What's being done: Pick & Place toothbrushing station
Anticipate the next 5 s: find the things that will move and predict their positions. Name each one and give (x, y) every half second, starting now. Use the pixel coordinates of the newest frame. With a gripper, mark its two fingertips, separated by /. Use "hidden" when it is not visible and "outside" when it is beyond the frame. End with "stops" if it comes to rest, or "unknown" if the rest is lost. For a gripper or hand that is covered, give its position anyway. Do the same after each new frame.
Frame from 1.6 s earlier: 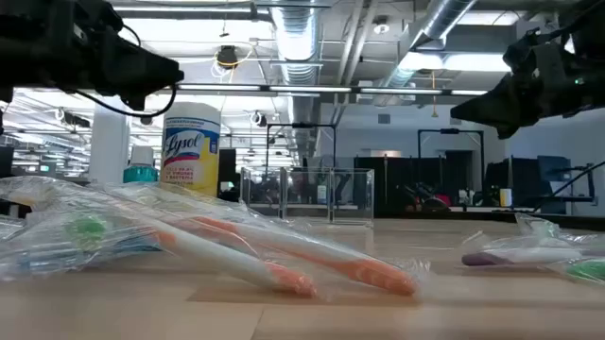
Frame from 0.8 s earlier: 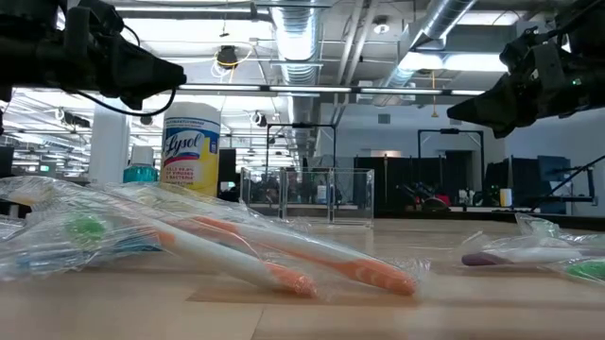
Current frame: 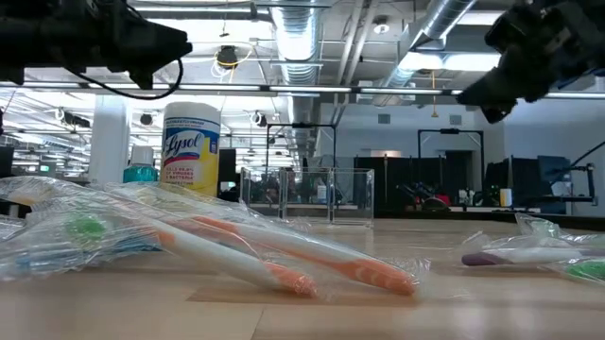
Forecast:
wrapped green and white toothbrush: (581, 240) (581, 240) (581, 240) (581, 240) (581, 240) (581, 240) (581, 239) (575, 236) (569, 232) (529, 207) (437, 149)
wrapped purple and white toothbrush: (537, 255) (537, 255) (537, 255) (537, 255) (537, 255) (537, 255) (538, 255) (546, 256) (553, 257) stops
robot's left gripper: (193, 47)/(188, 38) (193, 41)/(188, 31) (193, 39)/(188, 28) (191, 34)/(185, 23) stops
robot's right gripper: (457, 98)/(457, 98) (528, 126)/(528, 126) (581, 105)/(581, 105) (564, 165)/(565, 166) (570, 193)/(589, 207) (538, 229)/(568, 239) (539, 230)/(564, 238) (537, 231)/(556, 236) (551, 246)/(553, 246) (502, 191)/(502, 191) (380, 109)/(380, 109)

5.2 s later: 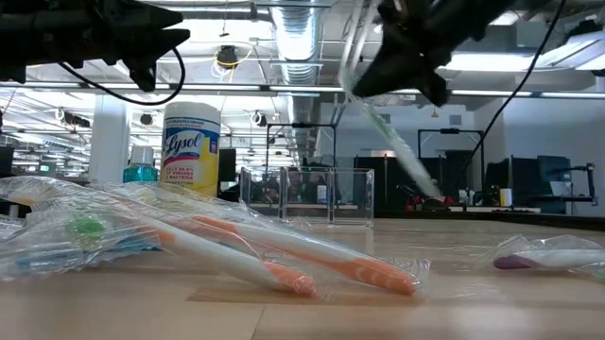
wrapped green and white toothbrush: (393, 140) (340, 97) (313, 71) (311, 64) (311, 65) (311, 67) (311, 69) (280, 85) (269, 98) (269, 122) (269, 136)
robot's left gripper: (190, 32)/(183, 18) (209, 43)/(203, 30) (267, 53)/(267, 43) (300, 54)/(303, 37) (309, 54)/(313, 38) (311, 46)/(311, 44) (311, 50)/(311, 49) (277, 63)/(278, 63) (269, 82)/(270, 82) (272, 107)/(272, 107) (273, 116)/(273, 116)
robot's right gripper: (353, 93)/(353, 93) (317, 47)/(317, 47) (308, 23)/(308, 23) (308, 24)/(308, 24) (308, 24)/(308, 24) (308, 25)/(308, 25) (309, 31)/(309, 31) (308, 31)/(311, 38) stops

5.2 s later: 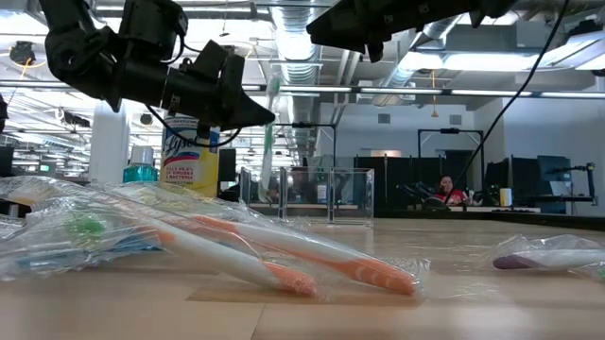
wrapped green and white toothbrush: (268, 138) (268, 151) (267, 153) (266, 156) (268, 160) (274, 170) (280, 171) stops
robot's left gripper: (272, 118)/(273, 117) (272, 134)/(273, 134) (272, 136)/(273, 135) (269, 141)/(270, 140) (270, 143)/(271, 142) (266, 148)/(273, 142) (267, 120)/(273, 112) (256, 99)/(259, 89) (245, 67)/(242, 53) (213, 32)/(200, 11) outside
robot's right gripper: (308, 31)/(311, 39) (308, 31)/(311, 39) (308, 31)/(311, 39) (308, 31)/(311, 39) (308, 33)/(312, 40) (309, 35)/(312, 42) (310, 38)/(313, 46) (310, 34)/(313, 42) (323, 38)/(323, 48) (354, 47)/(351, 59) (353, 48)/(350, 59)

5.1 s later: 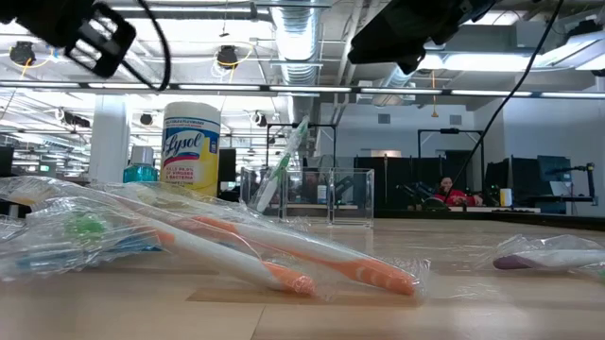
wrapped orange and white toothbrush: (172, 238) (172, 238) (172, 238) (172, 238) (169, 228) (165, 215) (164, 214) (166, 229) stops
wrapped green-bristled toothbrush: (71, 234) (71, 234) (71, 234) (71, 234) (72, 229) (73, 221) (71, 223) (64, 239) (62, 242) stops
robot's left gripper: outside (55, 62)/(8, 33) (46, 152)/outside (60, 170)/(19, 160) (50, 186)/(8, 179) (28, 197)/(14, 195) (37, 158)/(37, 158) (89, 60)/(89, 60) (48, 155)/(14, 139) (45, 193)/outside (42, 193)/outside

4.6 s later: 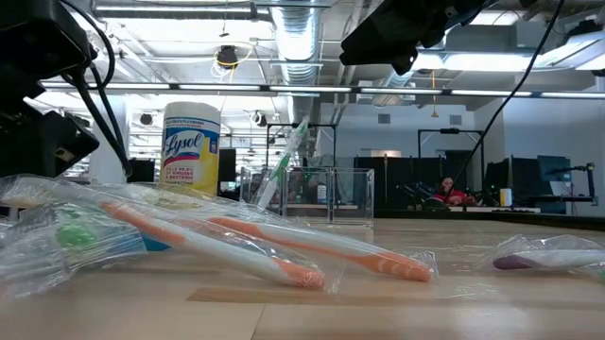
wrapped orange and white toothbrush: (166, 232) (164, 231) (162, 230) (173, 216) (234, 146) (295, 76) (342, 51) (388, 83) (390, 85) (380, 95) (345, 126)
wrapped green-bristled toothbrush: (62, 242) (59, 244) (56, 246) (52, 248) (43, 251) (34, 253) stops
robot's left gripper: (45, 193)/outside (42, 192)/outside (41, 210)/outside (3, 204)/(1, 203) (85, 81)/(84, 81) (178, 87)/(178, 87) (230, 59)/(230, 59) (283, 69)/(283, 69) (300, 58)/(300, 58) stops
robot's right gripper: (343, 50)/(342, 60) (343, 50)/(342, 60) (343, 50)/(342, 60) (343, 50)/(342, 60) (339, 33)/(336, 45) (334, 21)/(330, 36) (331, 33)/(328, 47) (333, 41)/(330, 55) (341, 51)/(338, 65) (345, 59)/(343, 73) (312, 81)/(310, 97)

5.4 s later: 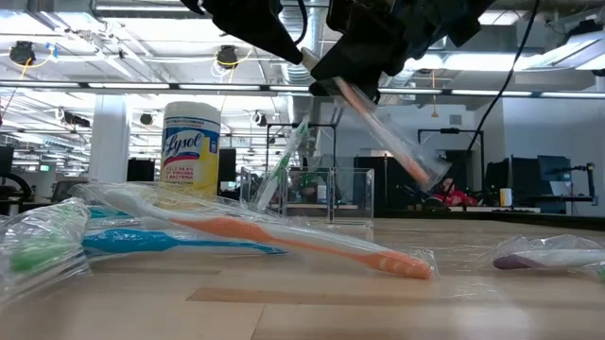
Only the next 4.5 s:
wrapped orange and white toothbrush: (369, 117) (356, 121) (349, 110) (351, 97) (352, 95) (344, 113) (348, 129) (356, 142) (352, 154) (353, 158)
robot's left gripper: (298, 61)/(298, 61) (297, 61)/(297, 61) (294, 38)/(293, 36) (269, 44)/(269, 41) (251, 50)/(252, 46) (242, 57)/(242, 52) (238, 68)/(238, 64) (241, 64)/(241, 59) stops
robot's right gripper: (314, 78)/(312, 91) (312, 87)/(312, 88) (308, 80)/(308, 81) (329, 59)/(329, 60) (338, 67)/(338, 67) (333, 94)/(333, 95) (329, 112)/(330, 112) (351, 110)/(351, 110) (343, 125)/(344, 126) (341, 125)/(343, 129)

